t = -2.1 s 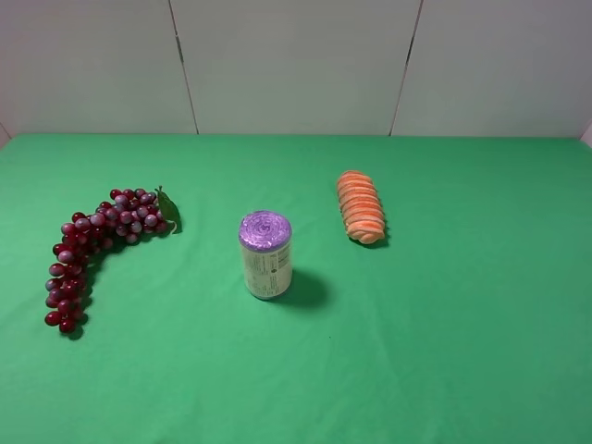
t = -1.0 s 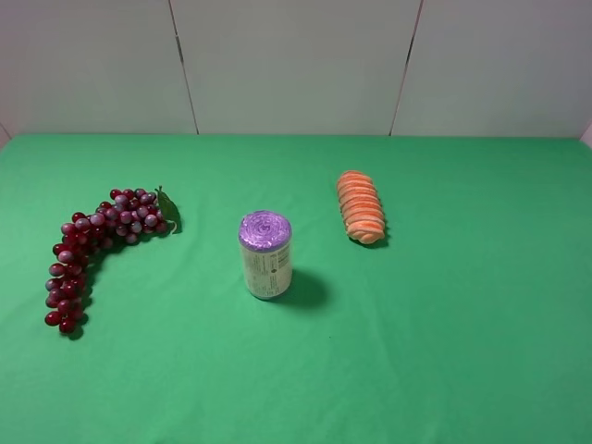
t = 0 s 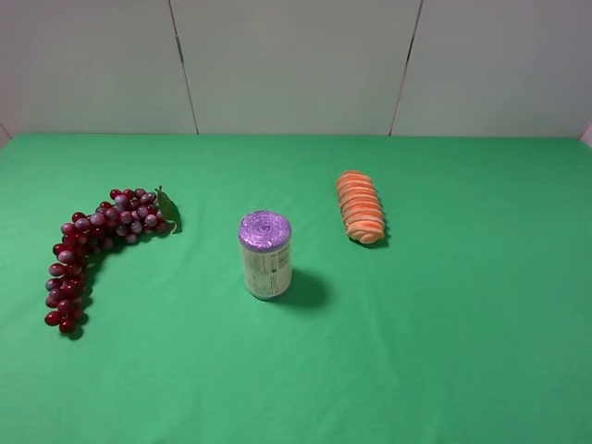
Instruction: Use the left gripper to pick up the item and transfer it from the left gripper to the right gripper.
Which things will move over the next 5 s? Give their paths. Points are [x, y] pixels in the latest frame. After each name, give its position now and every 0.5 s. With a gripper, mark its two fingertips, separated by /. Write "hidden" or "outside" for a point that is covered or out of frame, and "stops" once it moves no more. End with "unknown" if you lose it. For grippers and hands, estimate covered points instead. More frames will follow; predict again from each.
bunch of red grapes with a leaf: [100, 244] [100, 244] [100, 244] [100, 244] [100, 244] [100, 244] [100, 244] [99, 245] [97, 245] [88, 237] [48, 231]
left gripper: outside outside outside [2, 278]/[68, 278] [13, 307]/[100, 306] [33, 300]/[111, 296] [48, 299]/[100, 296] [56, 303]/[83, 302] [51, 308]/[75, 309] [29, 276]/[56, 276] [0, 254]/[24, 253]

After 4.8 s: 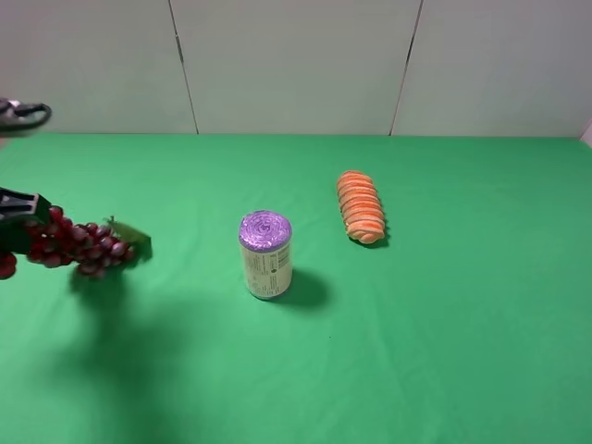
bunch of red grapes with a leaf: [67, 242] [13, 206] [50, 143] [89, 81] [183, 82] [275, 83] [301, 80] [330, 79] [362, 78] [387, 78] [391, 83]
left gripper: [0, 254]/[24, 253] outside outside [19, 33]/[38, 31] [141, 40]/[160, 41] [260, 46]/[279, 51] [287, 44]/[306, 48] [315, 35]/[333, 40] [351, 31]/[369, 36] [374, 31]/[392, 35] [378, 31]/[395, 35]
right gripper: outside outside outside outside outside [507, 140]/[513, 129] [461, 133]/[471, 123] [420, 130]/[433, 122] [371, 124]/[384, 113] [342, 112]/[362, 104] [348, 103]/[363, 98]

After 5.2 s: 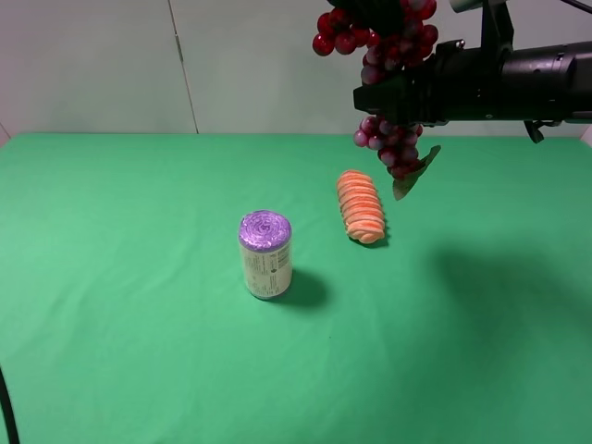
bunch of red grapes with a leaf: [390, 86] [387, 99] [384, 109] [386, 111] [388, 115] [393, 119] [395, 126] [396, 133] [396, 138] [402, 144] [442, 165]
left gripper: [377, 31]/[395, 35] [339, 14]/[383, 42] [286, 6]/[352, 51] [195, 30]/[263, 67] [123, 73]/[195, 110] [51, 146]/[130, 183] outside outside outside outside outside
right gripper: [354, 99]/[364, 96] [359, 103]/[368, 98] [363, 106]/[371, 100] [364, 107]/[372, 102] [366, 112]/[374, 106] [373, 121]/[381, 114] [375, 128]/[382, 121] [377, 136]/[384, 128] [379, 141]/[386, 133] [385, 147]/[392, 139] [426, 166]/[432, 157]

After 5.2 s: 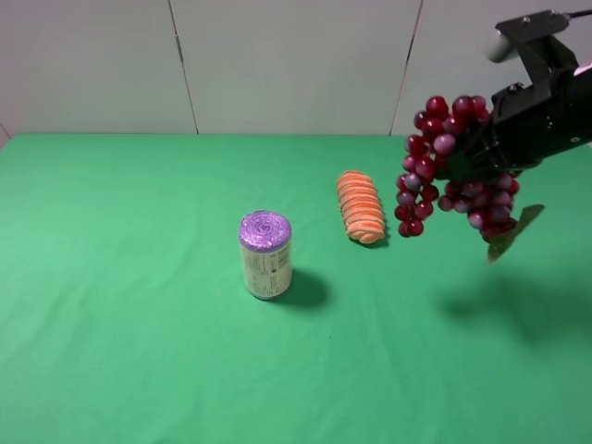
bunch of red grapes with a leaf: [459, 174] [483, 198] [468, 241] [461, 256] [468, 267] [489, 272] [502, 274] stops
right gripper: [442, 174]/[448, 164] [457, 197]/[462, 187] [444, 240]/[444, 228] [448, 264]/[449, 250] [464, 283]/[466, 268] [485, 283]/[493, 270] [499, 282]/[509, 270] [488, 284]/[535, 272] [484, 280]/[549, 268] outside outside

